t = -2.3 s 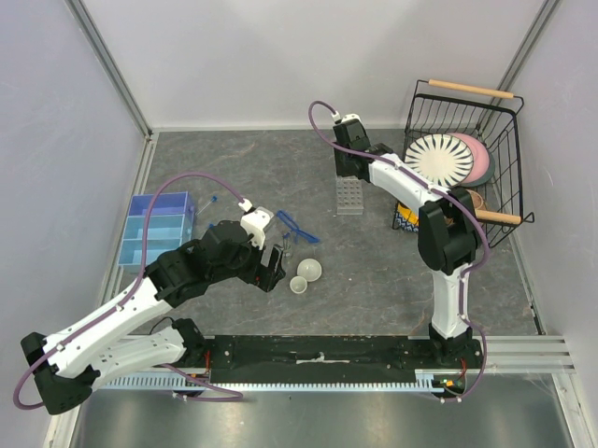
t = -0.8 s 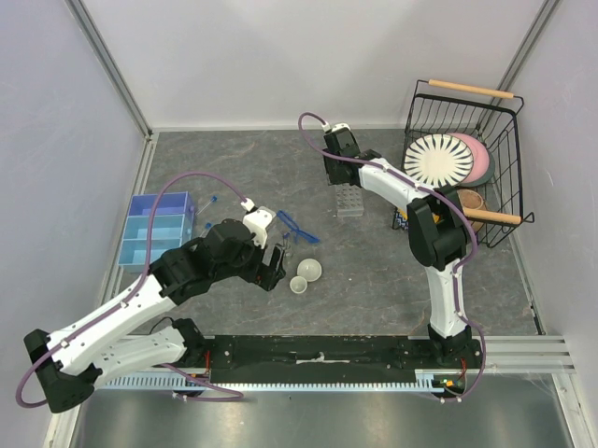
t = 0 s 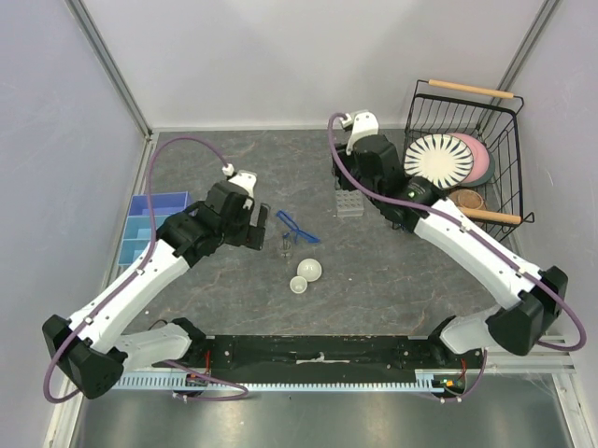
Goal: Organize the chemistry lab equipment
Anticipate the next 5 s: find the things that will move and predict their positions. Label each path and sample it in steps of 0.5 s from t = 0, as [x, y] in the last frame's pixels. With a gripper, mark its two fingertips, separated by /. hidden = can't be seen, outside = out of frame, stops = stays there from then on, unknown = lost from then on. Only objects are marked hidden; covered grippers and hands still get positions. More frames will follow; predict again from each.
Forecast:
blue-capped test tube: hidden hidden hidden hidden hidden hidden hidden hidden [252, 229] [270, 261] [285, 288]
robot's left gripper: [227, 227]/[260, 235] [203, 225]/[235, 229] [205, 233]/[235, 234] [198, 233]/[226, 232] [195, 234]/[222, 233] [200, 234]/[219, 233] [210, 233]/[219, 233] [222, 236]/[222, 236] [241, 222]/[241, 222] [284, 270]/[284, 270] [290, 285]/[290, 285]
robot's right gripper: [334, 169]/[350, 164] [335, 189]/[350, 183] [339, 204]/[353, 197] [337, 209]/[352, 202] [334, 210]/[347, 205] [336, 214]/[348, 209] [342, 212]/[352, 208] [344, 215]/[353, 211] [343, 225]/[352, 221] [327, 254]/[338, 243] [302, 287]/[309, 277]

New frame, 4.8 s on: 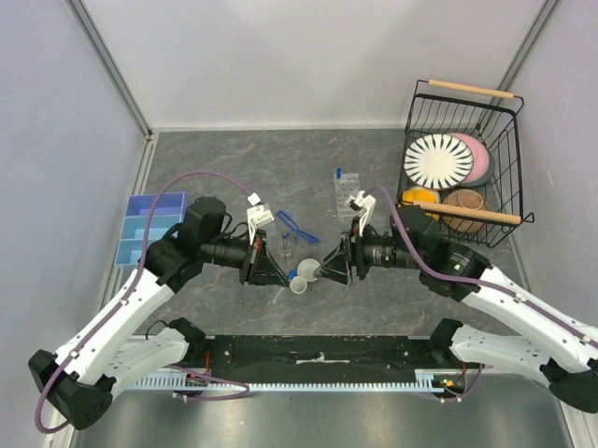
blue-capped test tube: [284, 287] [286, 289] hidden hidden hidden hidden hidden [295, 284] [297, 278] hidden hidden
robot's left gripper: [288, 282]/[288, 282] [291, 290]/[291, 290] [290, 295]/[290, 295] [290, 295]/[290, 295] [290, 296]/[290, 296] [290, 295]/[290, 295] [290, 296]/[290, 296] [291, 287]/[290, 301] [278, 263]/[292, 282] [266, 258]/[287, 274] [260, 257]/[282, 273]
robot's right gripper: [314, 273]/[322, 262] [294, 294]/[300, 283] [288, 288]/[293, 280] [288, 290]/[291, 284] [289, 289]/[292, 284] [290, 289]/[292, 284] [290, 291]/[292, 287] [291, 288]/[291, 288] [310, 241]/[310, 241] [359, 187]/[359, 187] [342, 169]/[342, 169]

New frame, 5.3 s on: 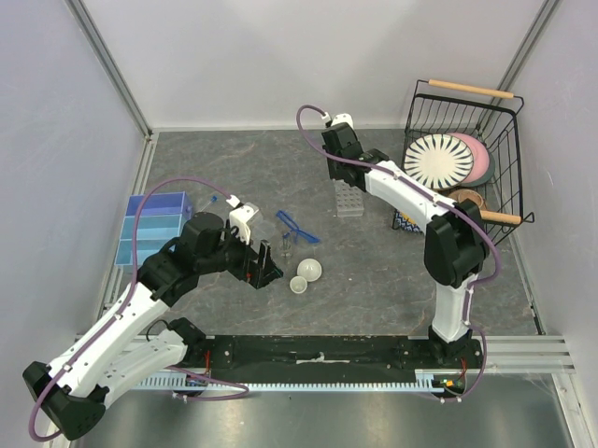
robot's left gripper: [259, 256]/[281, 272] [258, 256]/[281, 272] [258, 256]/[281, 272] [258, 256]/[281, 271] [257, 256]/[281, 271] [258, 256]/[281, 271] [247, 221]/[276, 231] [213, 203]/[241, 206] [215, 205]/[239, 208] [205, 203]/[229, 204] [197, 208]/[220, 208]
robot's right gripper: [340, 168]/[340, 168] [343, 174]/[343, 174] [344, 172]/[344, 172] [342, 172]/[342, 172] [342, 176]/[342, 176] [338, 181]/[346, 179] [341, 174]/[355, 171] [339, 200]/[356, 195] [356, 218]/[372, 212] [355, 224]/[371, 217] [353, 228]/[369, 222]

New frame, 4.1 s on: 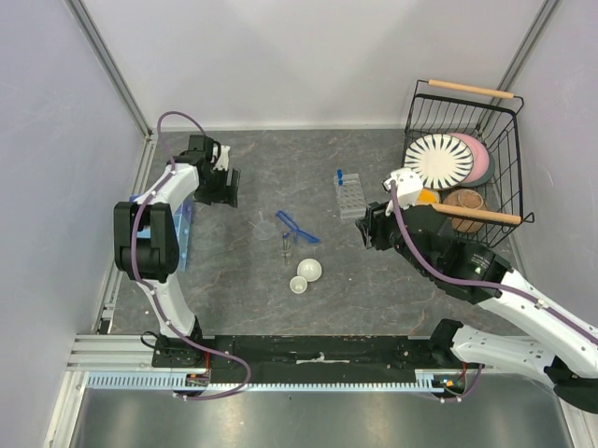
blue-capped test tube: hidden hidden hidden [227, 217] hidden [247, 193] [282, 257] [294, 282] [299, 283] stops
robot's left gripper: [211, 203]/[235, 206] [202, 206]/[226, 207] [198, 208]/[219, 208] [222, 214]/[225, 214] [242, 217]/[242, 217] [254, 188]/[254, 188] [285, 262]/[285, 262] [295, 285]/[295, 285] [299, 287]/[299, 287] [299, 288]/[299, 288] [296, 270]/[302, 293]
robot's right gripper: [357, 220]/[373, 214] [355, 225]/[371, 219] [353, 228]/[368, 222] [356, 227]/[370, 222] [355, 229]/[368, 224] [346, 230]/[359, 225] [321, 241]/[332, 232] [309, 277]/[314, 266] [304, 284]/[307, 272] [302, 277]/[302, 276] [307, 269]/[308, 269]

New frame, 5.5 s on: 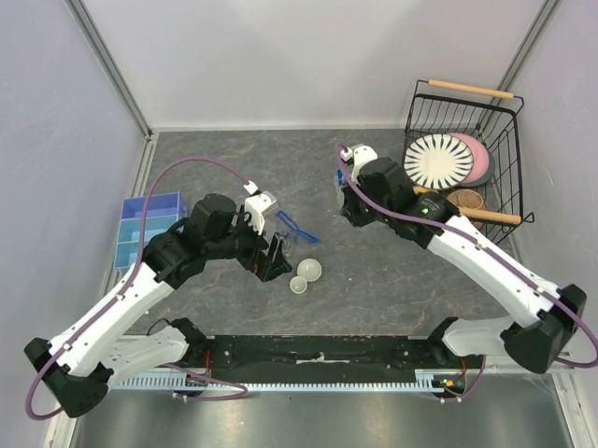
robot's right gripper: [343, 212]/[344, 211] [349, 179]/[350, 179] [342, 177]/[343, 177] [346, 181]/[347, 181] [343, 185]/[344, 185] [343, 188]/[344, 188] [343, 191]/[344, 190] [340, 195]/[352, 192] [337, 215]/[352, 210] [339, 232]/[356, 229] [345, 216]/[361, 217]

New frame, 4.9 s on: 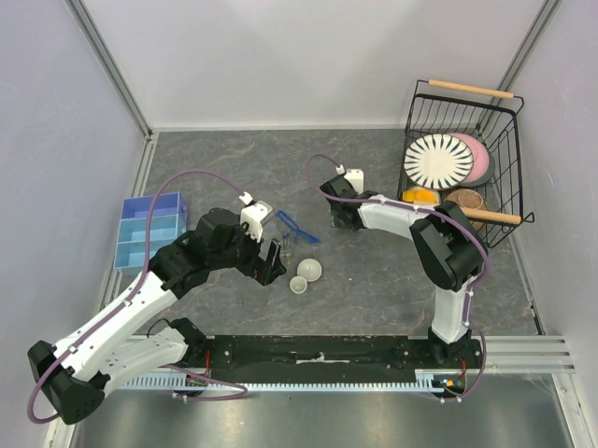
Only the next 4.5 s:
robot's left gripper: [260, 251]/[284, 269] [260, 251]/[285, 269] [260, 251]/[284, 268] [246, 233]/[276, 248] [189, 203]/[221, 197] [152, 217]/[172, 191] [159, 230]/[173, 204] [158, 233]/[168, 207] [165, 227]/[169, 215] [172, 217]/[172, 217]
robot's right gripper: [342, 221]/[358, 221] [342, 203]/[357, 204] [356, 180]/[371, 185] [351, 175]/[367, 178] [319, 158]/[340, 158] [332, 213]/[353, 208] [341, 228]/[361, 223] [337, 229]/[357, 224] [334, 233]/[354, 228] [332, 234]/[351, 230]

